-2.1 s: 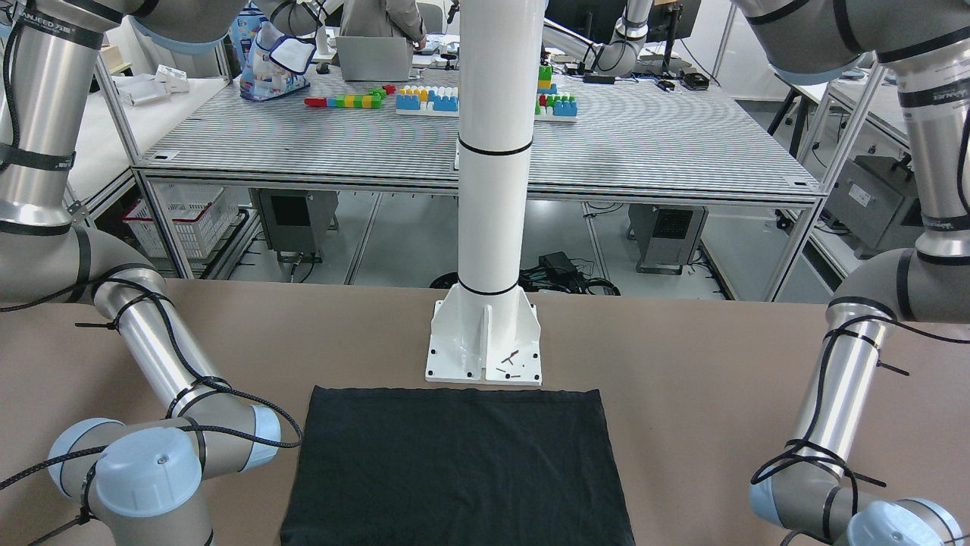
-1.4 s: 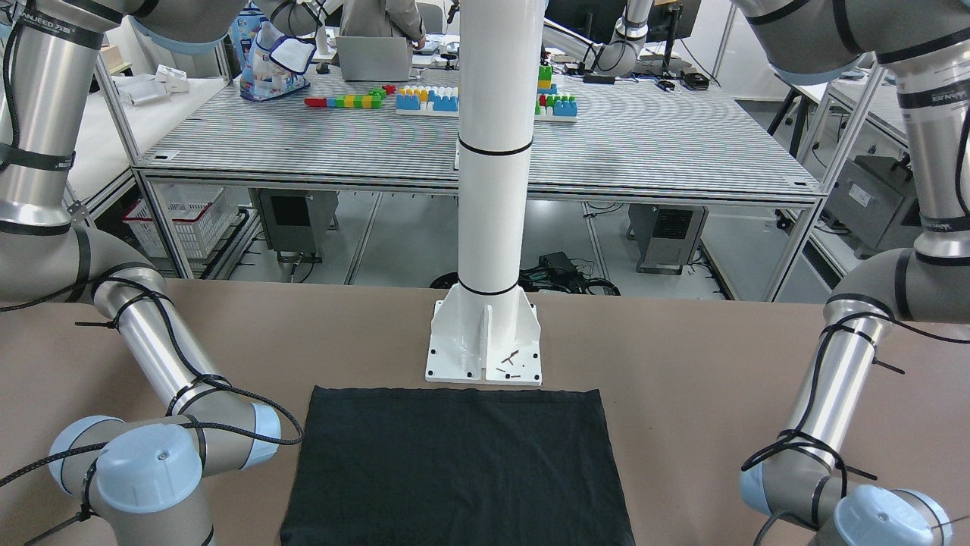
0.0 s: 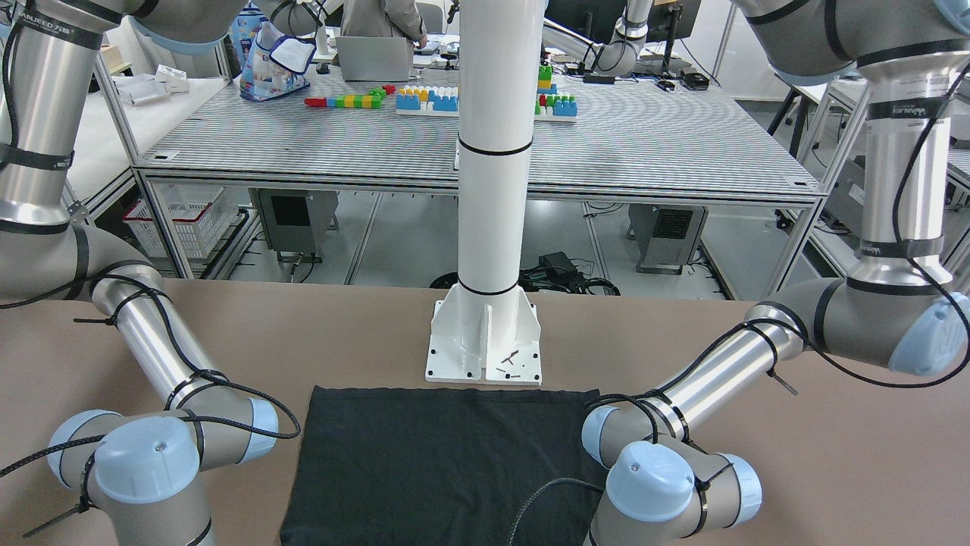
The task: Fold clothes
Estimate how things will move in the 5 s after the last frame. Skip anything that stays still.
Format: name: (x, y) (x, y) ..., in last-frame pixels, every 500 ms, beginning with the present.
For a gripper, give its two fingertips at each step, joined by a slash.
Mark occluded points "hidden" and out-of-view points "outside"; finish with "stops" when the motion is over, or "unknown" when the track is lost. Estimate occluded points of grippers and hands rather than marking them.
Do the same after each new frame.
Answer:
left gripper: outside outside outside outside (225, 492)/(287, 495) (260, 439)/(311, 441) (292, 391)/(332, 393) (298, 389)/(331, 391) (305, 389)/(327, 390) (312, 391)/(320, 391) (314, 388)/(319, 388)
right gripper: outside outside outside outside (580, 529)/(639, 543) (586, 513)/(644, 533) (591, 499)/(649, 523) (591, 499)/(649, 523) (592, 498)/(650, 522) (594, 496)/(651, 521) (588, 462)/(640, 483)

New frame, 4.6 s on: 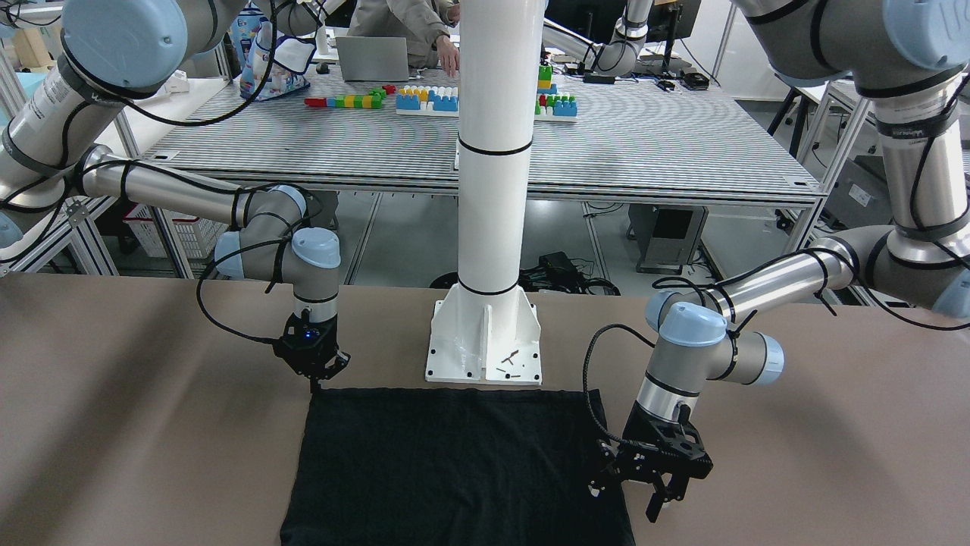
black cloth: (458, 470) (458, 470) (458, 470) (458, 470) (458, 470) (458, 470) (458, 470) (458, 473) (458, 477) (454, 500) (449, 530)
left gripper: (314, 391)/(318, 391) (314, 387)/(319, 387) (315, 384)/(320, 384) (316, 382)/(320, 382) (317, 382)/(321, 382) (317, 381)/(322, 381) (318, 380)/(323, 380) (308, 401)/(313, 401) (292, 434)/(298, 435) outside outside
right gripper: (594, 496)/(652, 520) (586, 455)/(638, 475) (579, 413)/(623, 430) (577, 396)/(613, 407) (579, 391)/(605, 396) (584, 387)/(601, 390) (589, 384)/(597, 384) (591, 401)/(596, 402) (591, 430)/(596, 431) outside outside

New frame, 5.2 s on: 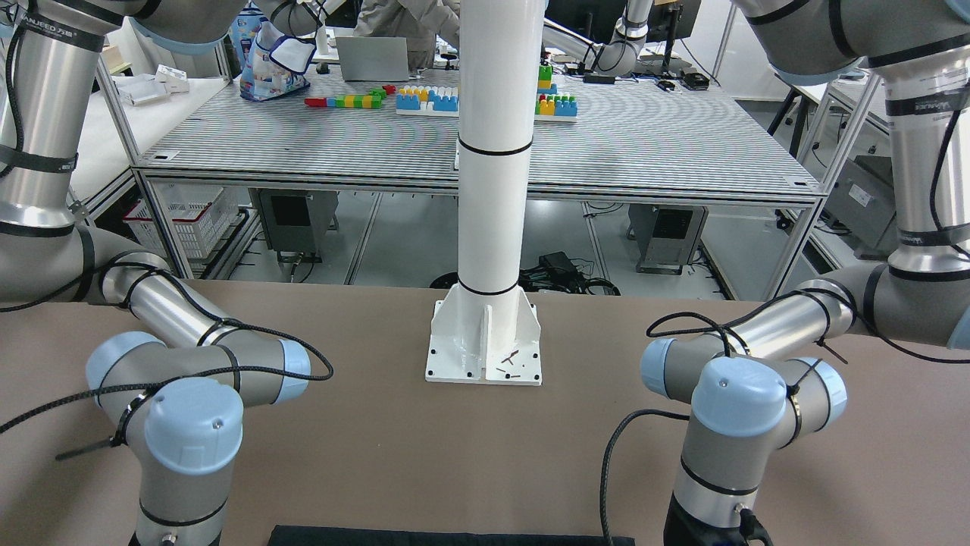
black cloth: (447, 540) (396, 541) (345, 542) (315, 543) (315, 543) (315, 543) (315, 543) (320, 544) (333, 540) (366, 521) (390, 502)
left gripper: outside outside outside outside outside outside (239, 544)/(293, 544) (251, 544)/(284, 544) (276, 530)/(283, 530) (320, 459)/(326, 459) (359, 403)/(365, 403)

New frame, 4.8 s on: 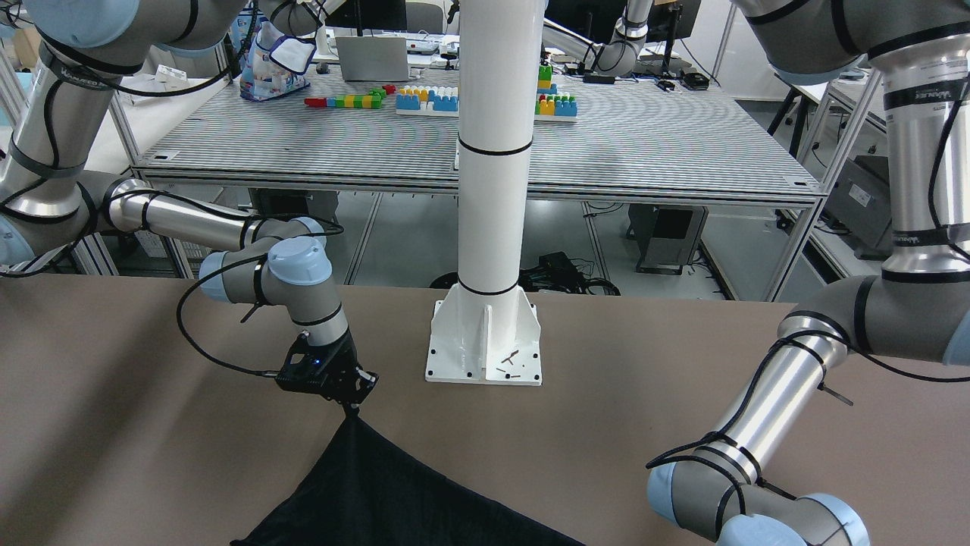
black cloth: (386, 508) (397, 493) (398, 492) (399, 491) (399, 491) (399, 491) (399, 491) (411, 493) (424, 494) (442, 499) (458, 504)
left gripper: (349, 414)/(355, 414) (378, 384)/(382, 383) (383, 381)/(389, 380) (340, 424)/(377, 417) (301, 463)/(364, 452) (292, 472)/(357, 463) (283, 481)/(349, 475) (295, 480)/(359, 471) (309, 478)/(370, 464) (297, 488)/(359, 479) (286, 497)/(350, 491)

